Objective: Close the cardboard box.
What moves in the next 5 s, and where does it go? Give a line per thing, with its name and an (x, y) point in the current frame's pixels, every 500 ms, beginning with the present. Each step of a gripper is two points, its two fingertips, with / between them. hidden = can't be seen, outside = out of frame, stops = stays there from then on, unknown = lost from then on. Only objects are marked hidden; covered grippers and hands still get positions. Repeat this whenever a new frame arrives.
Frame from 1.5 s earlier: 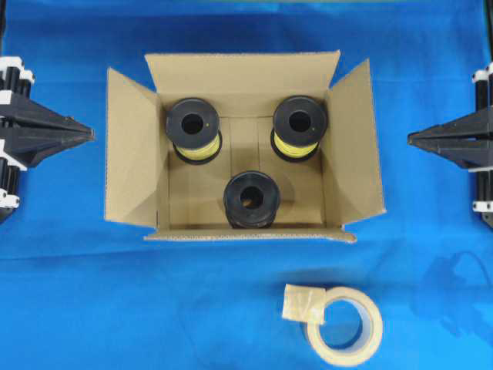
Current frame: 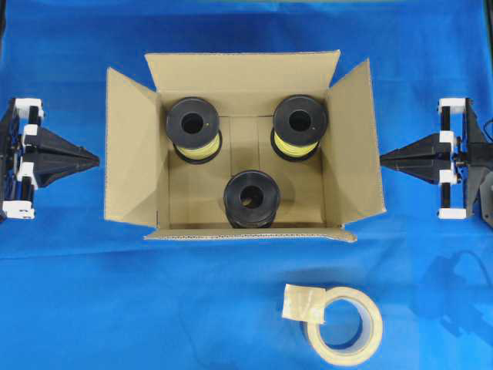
cardboard box: (246, 146) (246, 146) (247, 146) (247, 146) (247, 146) (247, 138) (247, 130) stops
robot's left gripper: (94, 160)/(94, 163) (125, 155)/(125, 158) (192, 152)/(192, 156) (208, 150)/(208, 153) (220, 156)/(220, 159) (257, 114)/(258, 118) (276, 86)/(277, 89) (277, 93)/(278, 96) stops
robot's right gripper: (383, 164)/(383, 158) (350, 160)/(351, 154) (305, 157)/(306, 150) (294, 161)/(295, 155) (290, 163)/(291, 158) (289, 164)/(289, 158) (287, 165)/(288, 159) (287, 167)/(287, 161) (291, 165)/(292, 159) (344, 219)/(343, 211) (343, 280)/(340, 273)

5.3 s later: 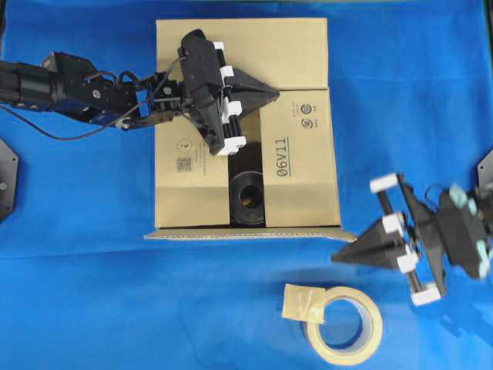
cardboard box: (247, 129) (247, 129) (247, 129) (247, 129) (246, 128) (246, 128) (246, 128) (246, 137) (247, 160) stops
robot's left gripper: (277, 92)/(278, 95) (277, 93)/(278, 96) (277, 94)/(278, 97) (276, 83)/(276, 86) outside outside outside/(240, 1) (239, 19)/(240, 22) (219, 71)/(220, 74) (206, 120)/(206, 123) (196, 137)/(196, 139)
robot's right gripper: (338, 264)/(336, 258) (328, 181)/(328, 175) (317, 178)/(317, 172) (316, 178)/(317, 172) (316, 178)/(317, 173) (316, 178)/(316, 172) (316, 178)/(316, 172) (314, 177)/(315, 171) (315, 177)/(315, 171) (315, 175)/(315, 169) (314, 172)/(314, 166)

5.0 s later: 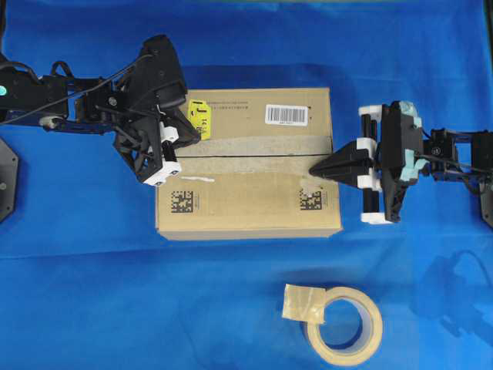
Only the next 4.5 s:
robot's left gripper: (195, 137)/(196, 140) (195, 141)/(196, 143) (197, 140)/(197, 143) (186, 145)/(186, 148) (185, 153)/(185, 156) (184, 155)/(184, 158) stops
robot's right gripper: (314, 172)/(314, 166) (312, 153)/(313, 147) stops

